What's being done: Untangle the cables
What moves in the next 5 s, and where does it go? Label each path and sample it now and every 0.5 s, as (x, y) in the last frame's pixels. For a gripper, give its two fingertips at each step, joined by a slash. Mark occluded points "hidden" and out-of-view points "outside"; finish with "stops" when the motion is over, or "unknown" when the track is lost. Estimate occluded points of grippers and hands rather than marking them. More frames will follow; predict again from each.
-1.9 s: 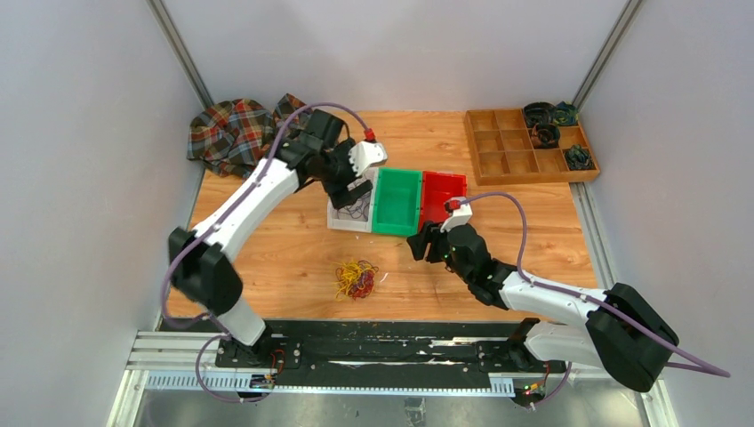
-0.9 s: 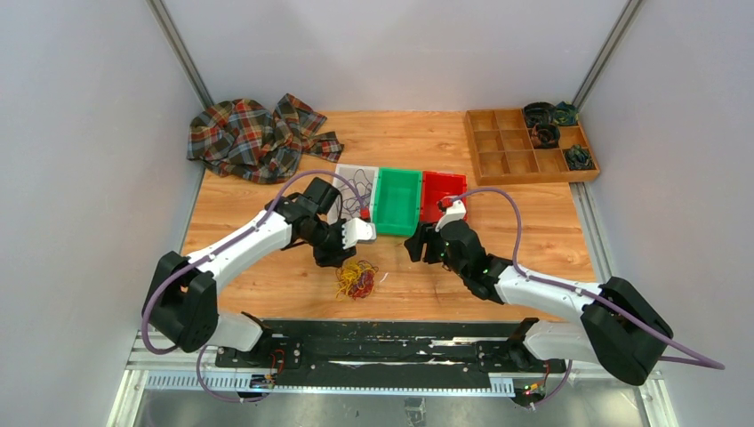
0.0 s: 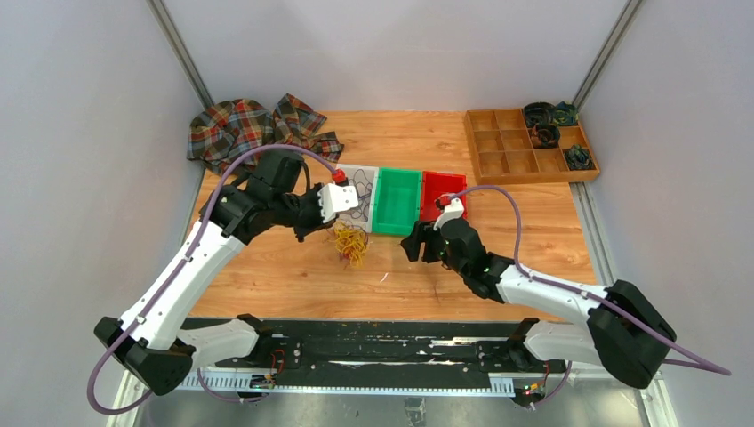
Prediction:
tangled red and yellow cable bundle: (349, 244) (345, 251) (350, 250) (361, 256) (364, 263) (357, 271) (350, 265) (355, 263) (357, 268) (356, 274) (356, 280)
yellow cable: (348, 242) (344, 248) (349, 245) (358, 249) (359, 240) (341, 168) (326, 124) (323, 116) (312, 108) (261, 82) (198, 50)
purple cable: (350, 245) (345, 250) (349, 252) (359, 259) (364, 266) (354, 274) (350, 266) (361, 262) (366, 268) (365, 273) (364, 278)
robot's left gripper: (333, 225)/(333, 225) (337, 234)/(337, 234) (341, 231)/(341, 231) (348, 231)/(348, 231) (352, 211)/(352, 211) (338, 155)/(338, 155) (309, 97)/(309, 97) (313, 101)/(313, 101) (302, 94)/(302, 94) (247, 73)/(247, 73) (89, 14)/(89, 14)
robot's right gripper: (402, 242)/(422, 238) (356, 234)/(377, 220) (348, 235)/(368, 220) (341, 226)/(362, 213) (347, 239)/(367, 229) (360, 260)/(379, 252) (360, 260)/(379, 251) (337, 231)/(356, 216) (331, 234)/(349, 221) (339, 254)/(353, 246) (341, 259)/(356, 251)

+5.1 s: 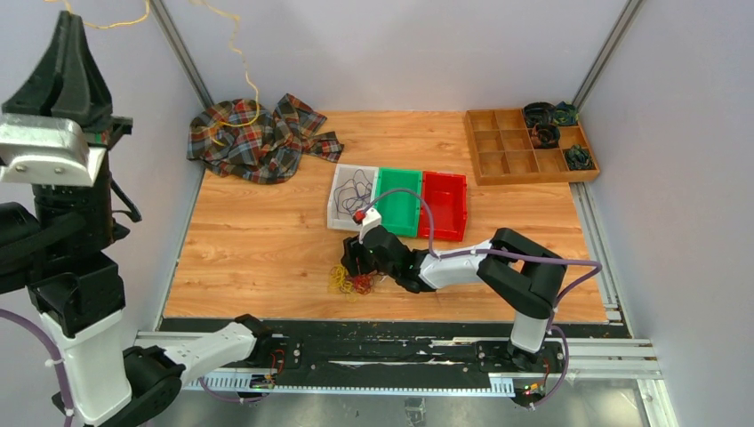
yellow cable: (212, 50) (265, 96) (379, 160) (379, 144) (376, 126) (403, 141) (429, 181) (442, 191) (443, 199) (443, 207) (443, 212)
robot's left gripper: (81, 9)/(81, 9) (235, 79)/(235, 79) (327, 136)/(327, 136) (353, 106)/(353, 106) (352, 81)/(352, 81) (374, 88)/(374, 88) (423, 115)/(423, 115) (442, 125)/(442, 125) (452, 159)/(452, 159) (441, 196)/(441, 196) (439, 206)/(439, 206)
robot's right gripper: (342, 260)/(357, 252) (338, 245)/(356, 236) (347, 211)/(366, 203) (408, 223)/(432, 221) (440, 227)/(468, 231) (462, 222)/(489, 230) (480, 224)/(506, 234) (487, 231)/(510, 242) (489, 235)/(510, 247) (492, 230)/(513, 242) (494, 231)/(515, 243)

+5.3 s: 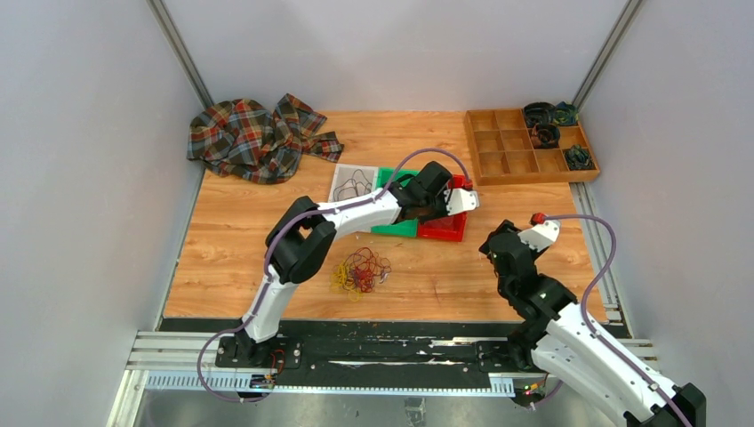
tangled red and yellow cable bundle: (362, 272) (362, 272) (362, 272) (362, 272) (362, 272) (362, 271) (364, 270) (366, 276) (366, 278) (366, 279) (363, 290)
purple cable: (368, 270) (368, 270) (368, 270) (368, 270) (367, 270) (366, 268) (368, 265) (371, 262) (370, 253) (364, 230) (352, 203)
robot's left gripper: (435, 210)/(435, 210) (435, 181)/(442, 209) (379, 190)/(387, 224) (349, 248)/(354, 263) (354, 257)/(358, 266) (351, 251)/(351, 251) (356, 236)/(356, 236) (356, 232)/(356, 232) (358, 225)/(358, 225) (358, 194)/(358, 194) (339, 135)/(339, 135)
robot's right gripper: (493, 233)/(514, 245) (494, 226)/(515, 237) (477, 223)/(499, 232) (440, 238)/(461, 242) (432, 244)/(452, 246) (432, 242)/(451, 244) (401, 240)/(424, 234) (358, 235)/(379, 219) (347, 236)/(368, 221) (344, 241)/(365, 229) (355, 252)/(375, 243)

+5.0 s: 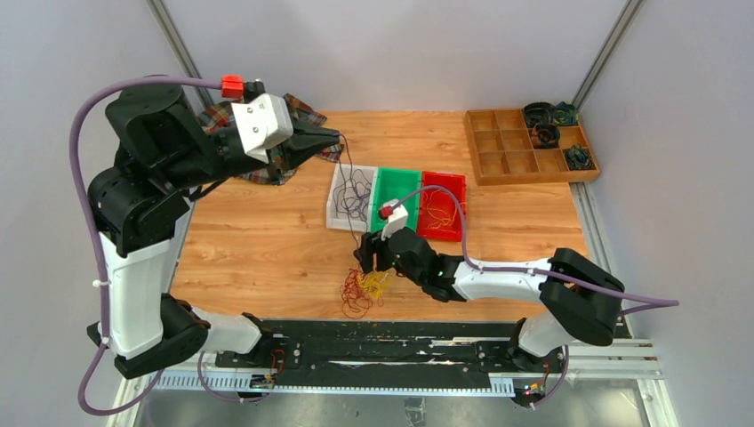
tangled red and yellow cable bundle: (364, 290) (328, 269) (337, 200) (345, 219) (354, 240) (361, 254) (367, 255) (371, 262) (377, 262) (386, 268) (395, 273)
purple cable: (353, 205) (320, 142) (334, 130) (329, 130) (324, 130) (311, 119) (276, 93) (187, 100) (285, 82) (329, 126) (351, 150)
robot's left gripper: (340, 136)/(340, 136) (299, 54)/(299, 54) (300, 52)/(300, 52) (305, 53)/(305, 53) (299, 46)/(299, 46) (283, 22)/(283, 22) outside outside (253, 13)/(253, 13) (315, 57)/(315, 57) (345, 73)/(345, 73)
robot's right gripper: (355, 252)/(375, 243) (361, 258)/(381, 249) (350, 225)/(372, 210) (330, 214)/(351, 197) (334, 238)/(344, 230) (343, 262)/(352, 256) (354, 262)/(358, 260) (363, 263)/(365, 262) (364, 271)/(381, 262) (371, 257)/(395, 244) (390, 253)/(415, 243)

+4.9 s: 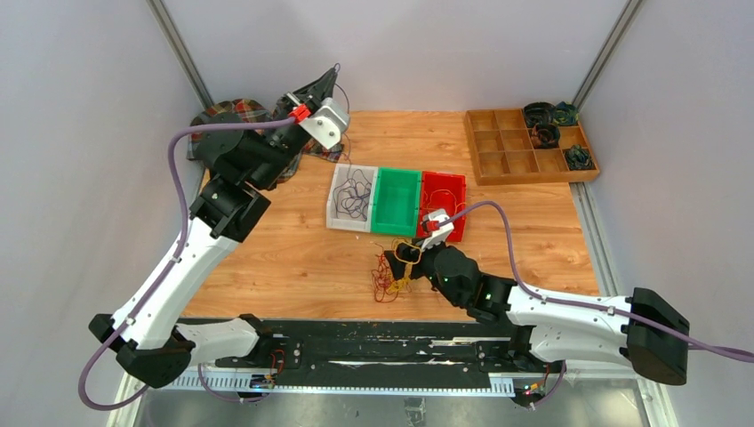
purple cable: (348, 147) (359, 156) (359, 133) (359, 151) (358, 139) (354, 106) (352, 106) (354, 133) (356, 159) (357, 184) (356, 192)
robot's left gripper: (336, 71)/(336, 71) (359, 81)/(359, 81) (350, 55)/(350, 55) (353, 74)/(353, 74) (355, 75)/(355, 75) (346, 45)/(346, 45) (332, 12)/(332, 12) (356, 58)/(356, 58) (363, 87)/(363, 87) (362, 125)/(362, 125) (369, 142)/(369, 142)
robot's right gripper: (385, 251)/(410, 240) (396, 259)/(419, 249) stops

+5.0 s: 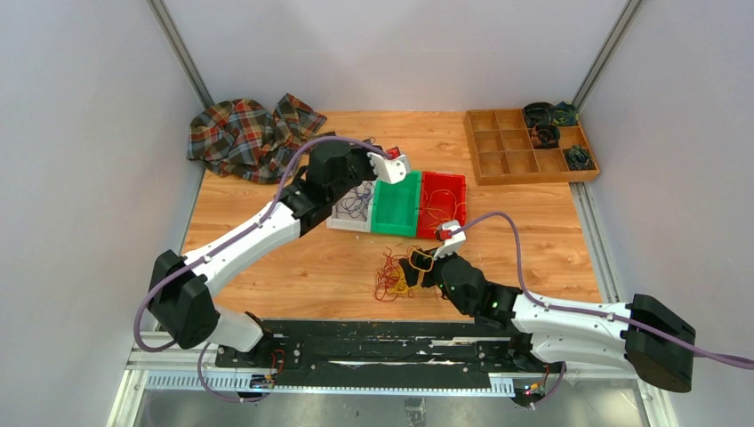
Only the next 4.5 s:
robot's left gripper: (369, 143)/(369, 143) (373, 157)/(373, 157) (382, 159)/(382, 159) (365, 176)/(365, 176) (363, 182)/(366, 187) (354, 166)/(366, 183) (312, 157)/(330, 173) (300, 185)/(323, 192) (317, 191)/(321, 192) (339, 184)/(339, 184)

